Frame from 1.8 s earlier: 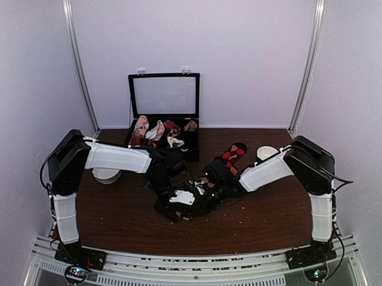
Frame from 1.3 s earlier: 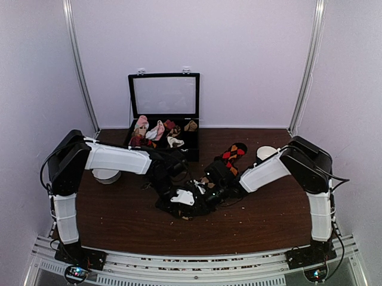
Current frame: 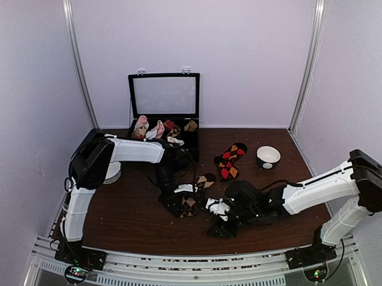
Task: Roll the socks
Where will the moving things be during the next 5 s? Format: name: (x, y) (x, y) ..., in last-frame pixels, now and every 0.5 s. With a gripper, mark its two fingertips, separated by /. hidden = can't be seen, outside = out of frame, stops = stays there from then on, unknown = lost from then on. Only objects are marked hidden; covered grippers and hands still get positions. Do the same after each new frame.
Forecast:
robot's left gripper: (179, 215)/(179, 217) (180, 215)/(180, 216) (179, 213)/(179, 214) (178, 209)/(175, 215) (170, 198)/(167, 207) (177, 204)/(173, 214) (181, 209)/(176, 220) (185, 205)/(180, 216) (188, 204)/(184, 212) (180, 213)/(175, 220) (189, 205)/(183, 215)
robot's right gripper: (207, 232)/(210, 222) (189, 223)/(190, 211) (189, 220)/(189, 210) (187, 216)/(187, 216) (191, 217)/(191, 217) (191, 219)/(191, 219) (190, 213)/(190, 213) (191, 213)/(191, 213) (191, 213)/(191, 213) (194, 214)/(194, 214) (195, 216)/(195, 216)

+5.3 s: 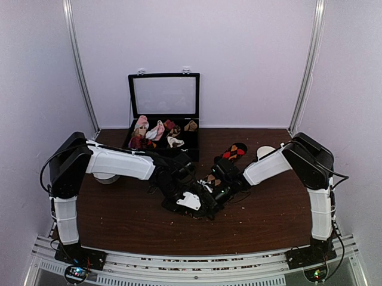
brown argyle sock: (202, 195) (202, 195) (200, 197) (195, 203) (194, 203) (194, 201) (194, 201) (194, 201) (193, 200) (195, 198) (198, 195)
robot's left gripper: (189, 206)/(184, 214) (190, 209)/(188, 213) (187, 212)/(187, 213) (177, 224)/(177, 225) (181, 220)/(181, 221) (181, 220)/(180, 220) (181, 219)/(181, 220) (181, 220)/(181, 220) (180, 219)/(179, 222) (167, 209)/(164, 216) (172, 213)/(167, 222)
robot's right gripper: (195, 216)/(195, 216) (195, 215)/(195, 216) (197, 212)/(200, 212) (214, 217)/(220, 212) (226, 201)/(242, 186) (210, 227)/(214, 209) (182, 224)/(182, 214) (187, 224)/(187, 220) (188, 222)/(188, 221) (187, 221)/(187, 221) (187, 212)/(187, 212)

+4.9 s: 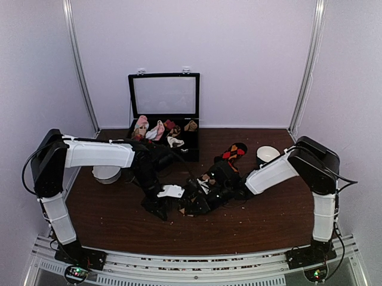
brown argyle sock: (198, 195) (198, 194) (197, 195) (197, 195) (195, 196) (193, 200) (192, 201) (192, 201) (191, 200) (192, 200) (191, 206)
robot's left gripper: (171, 211)/(166, 220) (180, 206)/(175, 216) (183, 206)/(178, 214) (184, 207)/(182, 210) (183, 208)/(182, 210) (180, 215)/(180, 216) (180, 217)/(180, 218) (180, 217)/(180, 218) (179, 214)/(177, 219) (169, 197)/(165, 208) (175, 201)/(171, 211)
robot's right gripper: (188, 213)/(188, 213) (184, 207)/(184, 207) (186, 210)/(186, 210) (187, 209)/(188, 210) (197, 206)/(201, 206) (210, 229)/(212, 220) (182, 226)/(182, 217) (186, 224)/(185, 215) (185, 219)/(185, 215) (187, 214)/(188, 213) (185, 222)/(185, 222)

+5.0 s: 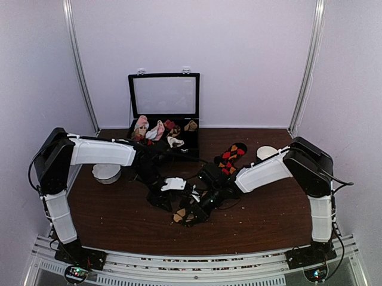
brown argyle sock: (190, 207) (192, 207) (197, 203) (201, 198) (202, 198) (203, 198) (203, 198) (203, 198) (202, 199) (200, 199) (198, 199)
robot's left gripper: (175, 201)/(172, 211) (178, 199)/(175, 209) (178, 184)/(178, 191) (171, 189)/(167, 199) (187, 203)/(183, 212) (191, 208)/(185, 216) (189, 205)/(183, 215) (190, 203)/(184, 212) (192, 203)/(188, 211) (191, 207)/(190, 208) (179, 211)/(179, 212)
robot's right gripper: (185, 223)/(185, 222) (187, 222)/(187, 222) (195, 212)/(195, 212) (196, 211)/(196, 211) (196, 211)/(196, 211) (196, 211)/(196, 211) (197, 211)/(197, 211) (197, 211)/(197, 211) (197, 211)/(197, 211) (196, 208)/(199, 208) (216, 205)/(222, 202)

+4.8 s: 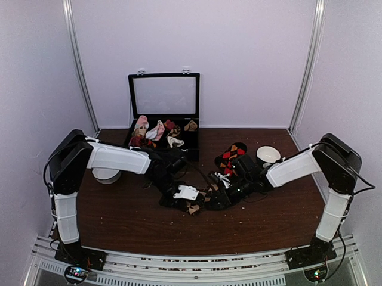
brown argyle sock: (200, 199) (196, 199) (196, 199) (196, 199) (196, 199) (196, 199) (195, 199) (194, 200) (192, 201) (195, 200) (197, 200)
robot's left gripper: (185, 209)/(184, 210) (179, 211)/(179, 212) (180, 211)/(180, 212) (180, 212)/(180, 212) (179, 212)/(179, 212) (179, 212)/(179, 213) (179, 213)/(179, 213) (174, 208)/(172, 211) (169, 193)/(167, 199) (178, 197)/(175, 204) (186, 202)/(182, 209)
robot's right gripper: (207, 207)/(212, 205) (224, 210)/(237, 194) (223, 214)/(237, 192) (187, 221)/(189, 202) (184, 221)/(183, 211) (186, 217)/(186, 208) (188, 215)/(188, 208) (185, 212)/(185, 210) (185, 215)/(185, 214) (192, 207)/(193, 207) (192, 207)/(193, 207)

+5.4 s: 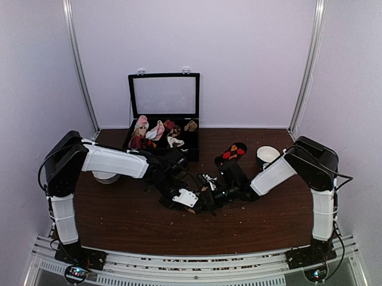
brown argyle sock: (198, 200) (196, 201) (182, 207) (187, 227) (187, 228) (187, 228) (187, 228) (185, 224) (182, 218) (183, 217) (186, 214)
robot's left gripper: (188, 204)/(184, 209) (180, 192)/(176, 200) (153, 173)/(153, 179) (179, 174)/(179, 179) (190, 185)/(190, 191) (195, 195)/(195, 200) (194, 198)/(193, 204) (188, 191)/(187, 197) (183, 186)/(183, 193) (172, 164)/(176, 173) (166, 177)/(164, 186)
robot's right gripper: (193, 207)/(194, 208) (195, 210)/(196, 210) (182, 218)/(183, 218) (192, 240)/(193, 240) (193, 239)/(194, 239) (194, 239)/(194, 238) (193, 239)/(194, 238) (190, 231)/(190, 230) (189, 229)/(189, 228) (189, 229)/(189, 229) (193, 225)/(194, 225)

